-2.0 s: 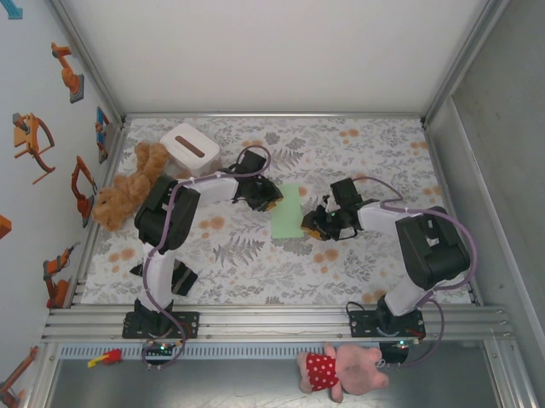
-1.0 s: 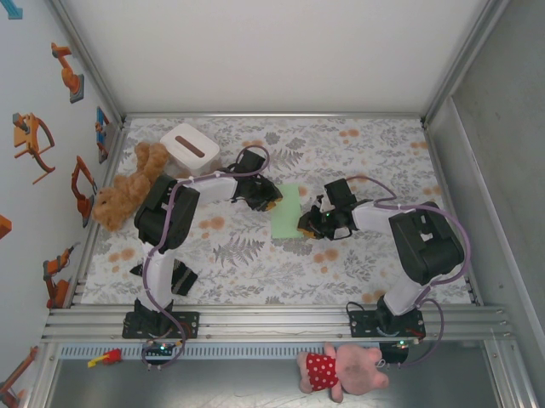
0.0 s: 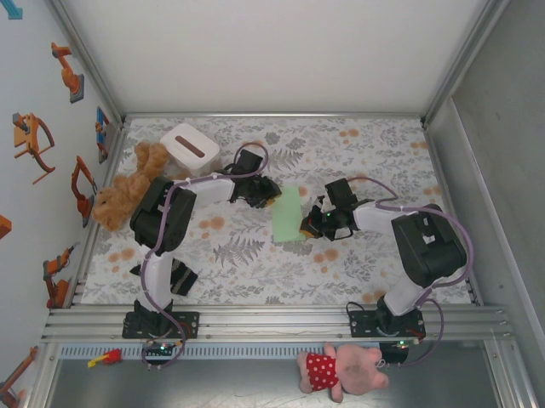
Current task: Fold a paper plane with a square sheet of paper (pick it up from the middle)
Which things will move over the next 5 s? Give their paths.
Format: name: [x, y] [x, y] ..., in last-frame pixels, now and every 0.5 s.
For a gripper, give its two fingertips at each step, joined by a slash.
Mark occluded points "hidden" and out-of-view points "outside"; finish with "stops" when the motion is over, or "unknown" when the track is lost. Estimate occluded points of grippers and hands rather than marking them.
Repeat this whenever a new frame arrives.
robot's right gripper: [300, 230]/[300, 230] [296, 226]/[296, 227] [287, 218]/[287, 218] [284, 220]/[284, 220] stops

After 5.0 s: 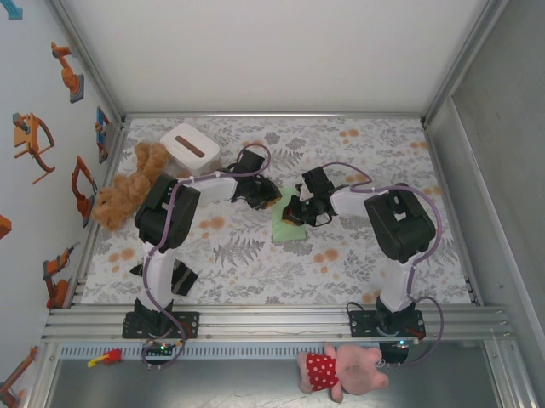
robot's left gripper: [276, 203]/[281, 200] [276, 202]/[281, 200] [254, 197]/[261, 191] [251, 203]/[256, 199] [275, 215]/[275, 215] stops
robot's right gripper: [282, 219]/[282, 219] [282, 220]/[282, 220] [276, 216]/[283, 220] [279, 218]/[284, 220] [284, 221]/[284, 221] [284, 221]/[284, 221] [284, 219]/[284, 220] [280, 227]/[280, 227] [282, 234]/[282, 234] [283, 224]/[283, 224] [283, 227]/[284, 227]

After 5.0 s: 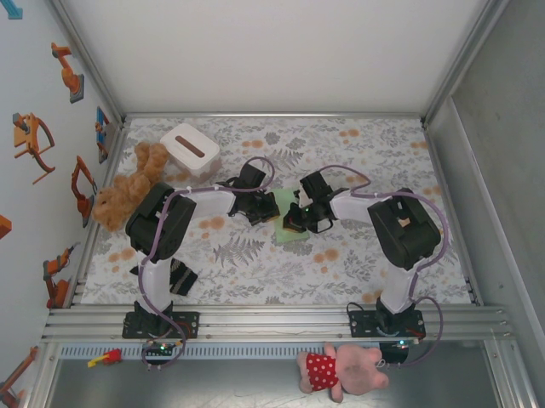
robot's left gripper: [278, 216]/[278, 216] [279, 217]/[279, 216] [279, 217]/[279, 217] [279, 217]/[279, 217] [279, 217]/[279, 217] [278, 217]/[279, 217] [279, 217]/[279, 217] [279, 215]/[279, 215] [287, 227]/[289, 226] [286, 234]/[288, 233] [286, 235]/[286, 235]
robot's right gripper: [284, 227]/[284, 228] [291, 226]/[291, 226] [289, 218]/[289, 218] [297, 218]/[297, 219] [287, 221]/[287, 221] [297, 226]/[297, 226] [288, 212]/[288, 212] [288, 219]/[288, 219] stops

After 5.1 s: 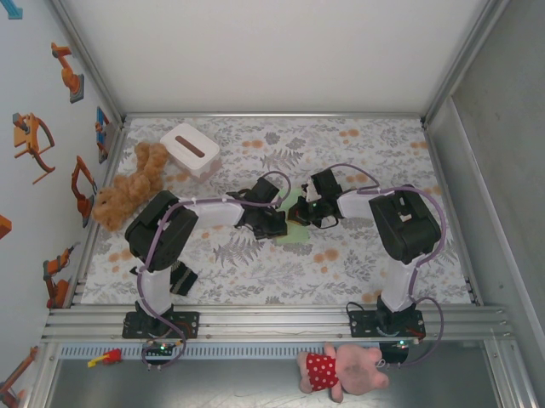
robot's left gripper: [285, 236]/[286, 236] [274, 247]/[274, 247] [282, 232]/[283, 232] [280, 231]/[280, 231] [279, 231]/[279, 231] [279, 231]/[279, 231] [282, 213]/[289, 210] [277, 213]/[284, 209] stops
robot's right gripper: [288, 219]/[288, 219] [287, 219]/[287, 219] [287, 218]/[287, 218] [287, 216]/[287, 216] [287, 221]/[287, 221] [312, 208]/[312, 208] [307, 207]/[314, 212] [295, 215]/[302, 221] [294, 215]/[299, 220] [295, 215]/[299, 220] [292, 215]/[295, 218]

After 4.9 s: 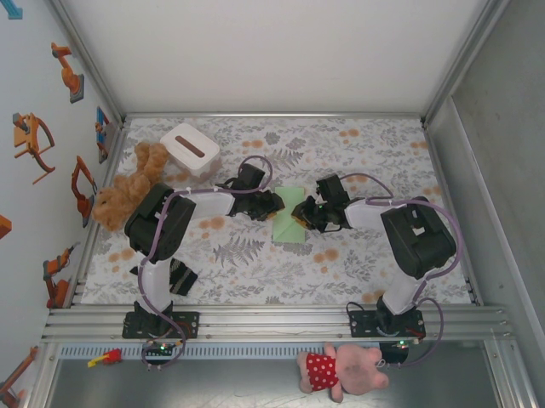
light green folded paper: [289, 215] [289, 215] [289, 215] [285, 208] [274, 166] [275, 158] [277, 157] [273, 162] [262, 174] [241, 193] [236, 201]
robot's left gripper: [277, 213]/[283, 209] [277, 213]/[283, 209] [277, 213]/[283, 209] [251, 196]/[263, 184] [248, 187]/[260, 174] [264, 181]/[272, 172] [269, 173]/[273, 167] [271, 172]/[272, 170] [257, 178]/[259, 177] [236, 184]/[238, 184] [251, 188]/[252, 189]
robot's right gripper: [293, 216]/[296, 219] [290, 216]/[293, 219] [287, 217]/[288, 218] [285, 204]/[285, 204] [276, 169]/[276, 169] [277, 161]/[277, 161] [278, 159]/[278, 159] [283, 156]/[283, 160] [306, 164]/[310, 173] [325, 172]/[334, 179] [330, 178]/[340, 186]

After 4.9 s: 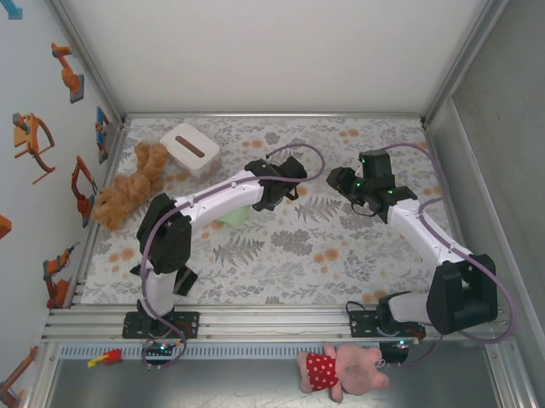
light green folded paper: [235, 204] [240, 191] [250, 197] [258, 207] [261, 212] [261, 212] [267, 212] [277, 212] [282, 212] stops
robot's left gripper: [252, 192]/[253, 193] [248, 171]/[249, 171] [263, 170]/[264, 171] [280, 204]/[293, 208] [248, 204]/[270, 198] [228, 213]/[251, 200] [230, 214]/[254, 200] [252, 220]/[266, 211] [263, 227]/[272, 221] [267, 227]/[273, 223] [271, 226]/[276, 222]
robot's right gripper: [330, 178]/[340, 186] [334, 180]/[344, 187] [338, 183]/[347, 191] [342, 188]/[352, 197] [299, 199]/[307, 202] [262, 203]/[266, 204] [266, 206]/[271, 208] [285, 205]/[289, 208] [287, 205]/[291, 207] [289, 211]/[293, 213] [290, 211]/[293, 213]

